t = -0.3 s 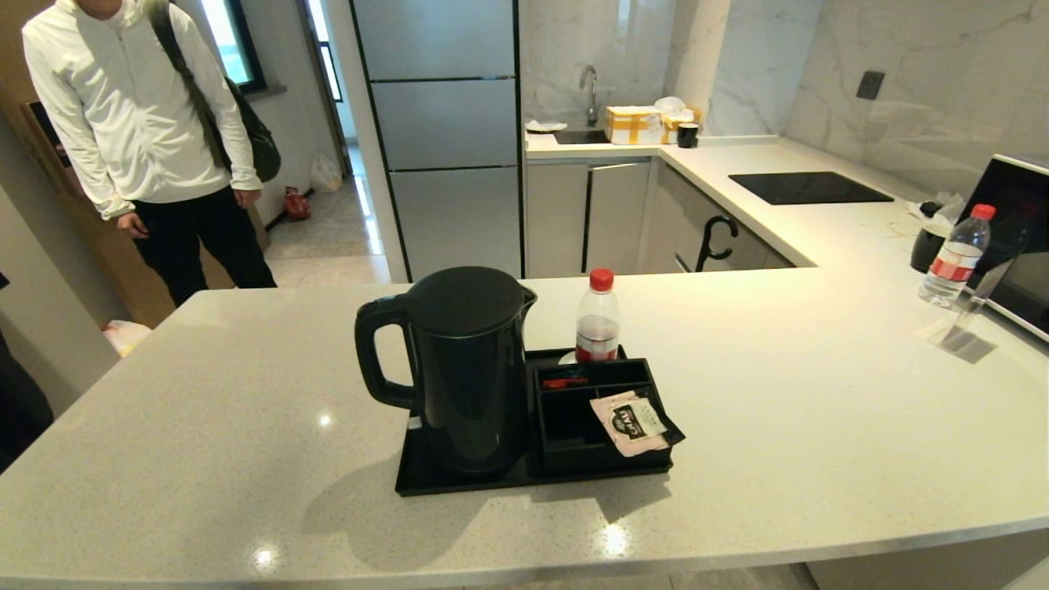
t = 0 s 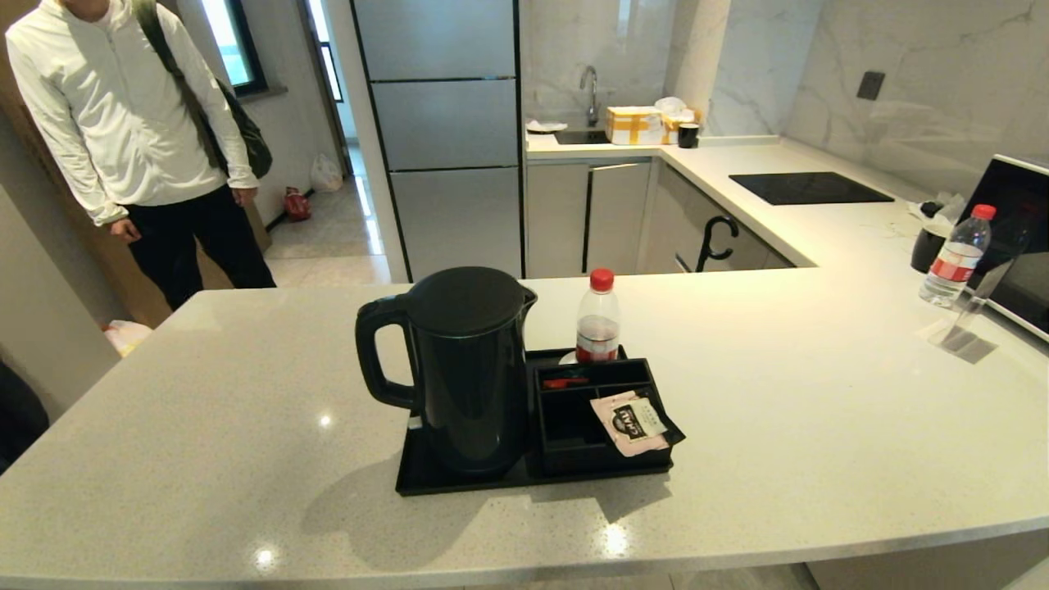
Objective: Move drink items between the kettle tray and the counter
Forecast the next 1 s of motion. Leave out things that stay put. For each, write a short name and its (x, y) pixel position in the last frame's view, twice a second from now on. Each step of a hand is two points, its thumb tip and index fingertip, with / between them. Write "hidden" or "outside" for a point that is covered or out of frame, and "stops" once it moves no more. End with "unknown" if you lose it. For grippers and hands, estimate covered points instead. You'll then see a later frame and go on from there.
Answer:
hand on the left: (138, 234)/(133, 241) (191, 247)/(185, 256) (331, 244)/(329, 257)
hand on the right: (236, 200)/(241, 206) (285, 198)/(290, 204) (303, 193)/(308, 198)

